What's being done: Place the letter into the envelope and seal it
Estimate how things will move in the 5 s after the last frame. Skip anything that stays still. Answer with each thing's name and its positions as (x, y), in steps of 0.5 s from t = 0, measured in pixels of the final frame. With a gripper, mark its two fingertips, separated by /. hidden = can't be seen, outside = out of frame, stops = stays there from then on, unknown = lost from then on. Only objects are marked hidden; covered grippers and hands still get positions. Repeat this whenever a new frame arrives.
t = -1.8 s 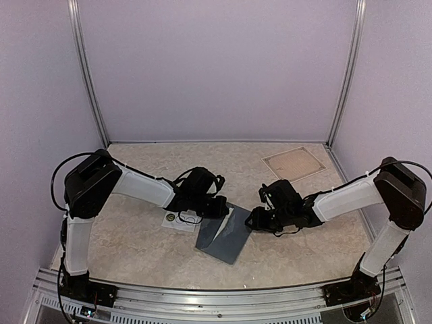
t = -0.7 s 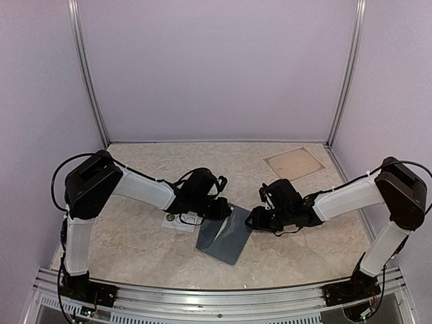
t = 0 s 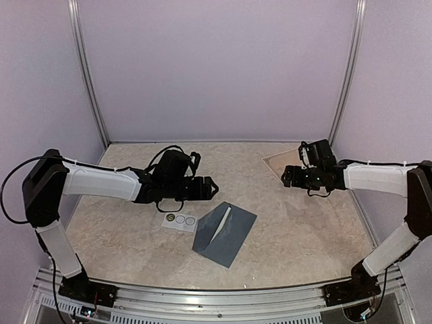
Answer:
cream lined letter paper: (294, 165) (294, 165) (292, 167) (274, 194) (273, 202) (273, 202) (273, 202) (272, 202) (274, 190) (278, 168) (267, 150)
robot's left gripper: (199, 190)/(217, 189) (186, 182)/(205, 178) (184, 180)/(204, 176) (182, 184)/(202, 180) (225, 188)/(244, 186) (250, 199)/(267, 200) (250, 205)/(267, 207) (250, 204)/(267, 207) (246, 205)/(263, 207) (220, 171)/(236, 165) (215, 189)/(224, 177)
robot's right gripper: (283, 178)/(303, 180) (277, 167)/(292, 168) (275, 179)/(288, 180) (253, 210)/(266, 211) (283, 188)/(300, 193) (306, 204)/(319, 211) (300, 199)/(309, 206) (299, 202)/(305, 207) (304, 194)/(304, 194) (307, 145)/(307, 145) (279, 131)/(279, 131)

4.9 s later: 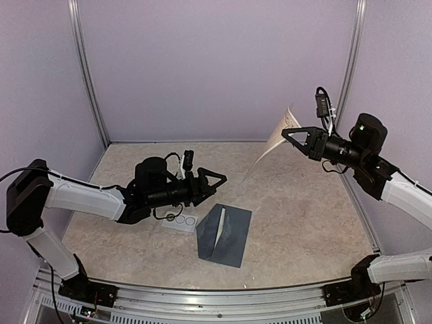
cream lined letter paper: (268, 151) (258, 145) (256, 144) (259, 143) (255, 143) (253, 134) (251, 145) (245, 146) (249, 153) (248, 162) (239, 176)
robot's left gripper: (215, 189)/(225, 178) (217, 181)/(219, 166) (227, 176)/(227, 160) (232, 185)/(233, 166) (227, 182)/(225, 168) (216, 173)/(216, 170) (210, 172)/(210, 171) (213, 173)/(212, 168) (214, 176)/(214, 171) (216, 174)/(216, 169) (221, 180)/(221, 180)
robot's right gripper: (283, 132)/(283, 132) (272, 131)/(272, 131) (275, 131)/(275, 131) (278, 132)/(278, 132) (276, 140)/(276, 140) (281, 143)/(281, 143) (287, 143)/(287, 143) (280, 151)/(280, 151) (279, 158)/(279, 158) (279, 164)/(279, 164) (264, 165)/(264, 165)

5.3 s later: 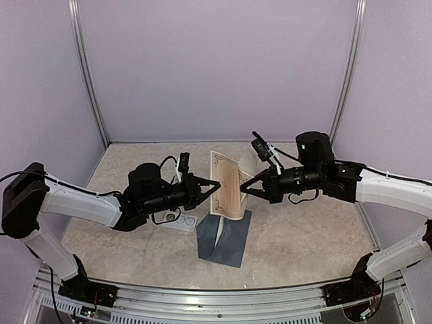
cream lined letter paper: (232, 185) (226, 213) (225, 224) (224, 226) (224, 227) (224, 229) (225, 229) (226, 229) (227, 229) (228, 224) (230, 201)
robot's left gripper: (219, 185)/(219, 185) (216, 215)/(216, 215) (212, 226)/(214, 225) (208, 229)/(215, 222) (206, 226)/(214, 217) (211, 227)/(217, 221) (213, 230)/(218, 226) (213, 230)/(217, 227) (215, 231)/(216, 230) (215, 229)/(215, 229) (219, 200)/(219, 200)
robot's right gripper: (241, 189)/(241, 188) (226, 232)/(226, 232) (222, 244)/(222, 244) (222, 245)/(222, 245) (222, 245)/(222, 245) (221, 251)/(221, 251) (220, 248)/(220, 248) (220, 246)/(221, 246) (221, 248)/(221, 248) (216, 242)/(227, 236) (246, 209)/(255, 205)

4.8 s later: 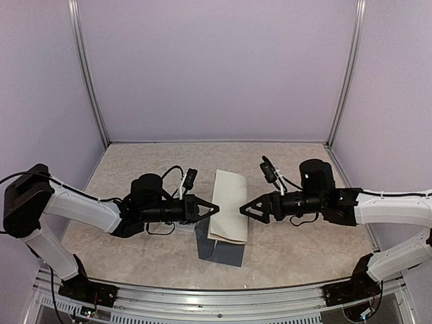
cream lined letter paper: (229, 207) (233, 191) (240, 194) (234, 186) (231, 186) (229, 190) (230, 197) (231, 201) (231, 202) (227, 175) (219, 168)
robot's left gripper: (218, 209)/(218, 209) (219, 197)/(219, 197) (220, 197)/(220, 197) (214, 188)/(214, 188) (209, 184)/(209, 184) (209, 193)/(209, 193) (210, 201)/(210, 201) (210, 206)/(210, 206) (210, 206)/(210, 206) (205, 175)/(205, 175) (188, 168)/(193, 170)
robot's right gripper: (240, 211)/(251, 206) (249, 202)/(249, 198) (251, 197)/(251, 197) (245, 210)/(245, 210) (244, 217)/(244, 217) (246, 204)/(245, 202) (249, 191)/(249, 191) (254, 181)/(253, 180) (256, 175)/(256, 175) (249, 186)/(246, 181) (238, 201)/(238, 201)

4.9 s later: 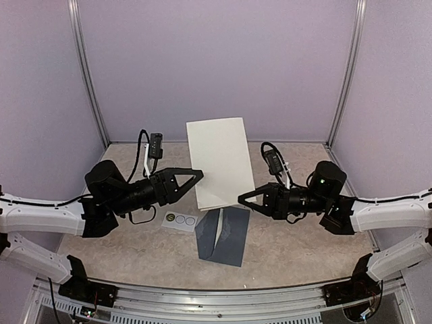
cream lined letter paper: (221, 163) (208, 194) (202, 213) (206, 197) (207, 180) (216, 189) (218, 217) (219, 224) stops
robot's left gripper: (199, 171)/(201, 173) (173, 154)/(181, 161) (200, 187)/(201, 190) (190, 179)/(190, 179) (184, 160)/(184, 160) (172, 171)/(178, 175) (189, 183)/(196, 196) (200, 206)/(202, 212) (205, 215)/(206, 218) (208, 217)/(208, 217) (209, 213)/(209, 213)
robot's right gripper: (239, 199)/(239, 199) (239, 222)/(239, 222) (236, 235)/(236, 235) (246, 215)/(247, 200) (230, 197)/(229, 190) (238, 194)/(238, 194) (240, 217)/(240, 217) (242, 222)/(242, 222) (243, 223)/(243, 223) (243, 226)/(242, 222) (238, 200)/(238, 194)

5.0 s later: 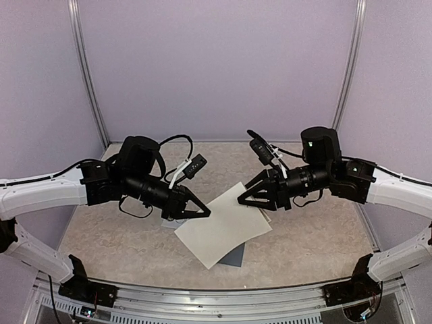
cream lined letter paper: (223, 225) (213, 231) (206, 229) (216, 222) (223, 228) (216, 243) (208, 244) stops
robot's left gripper: (209, 213)/(209, 213) (207, 207)/(207, 207) (202, 205)/(202, 205) (200, 212)/(200, 212) (206, 218)/(206, 219) (208, 219)/(208, 219) (208, 219)/(208, 219) (208, 219)/(208, 219) (202, 204)/(204, 214) (208, 208)/(211, 217) (211, 217)/(211, 217)
robot's right gripper: (239, 201)/(239, 194) (217, 229)/(216, 215) (211, 234)/(211, 218) (259, 163)/(268, 155) (234, 199)/(240, 189) (220, 228)/(216, 214) (211, 237)/(209, 230) (209, 238)/(208, 236) stops

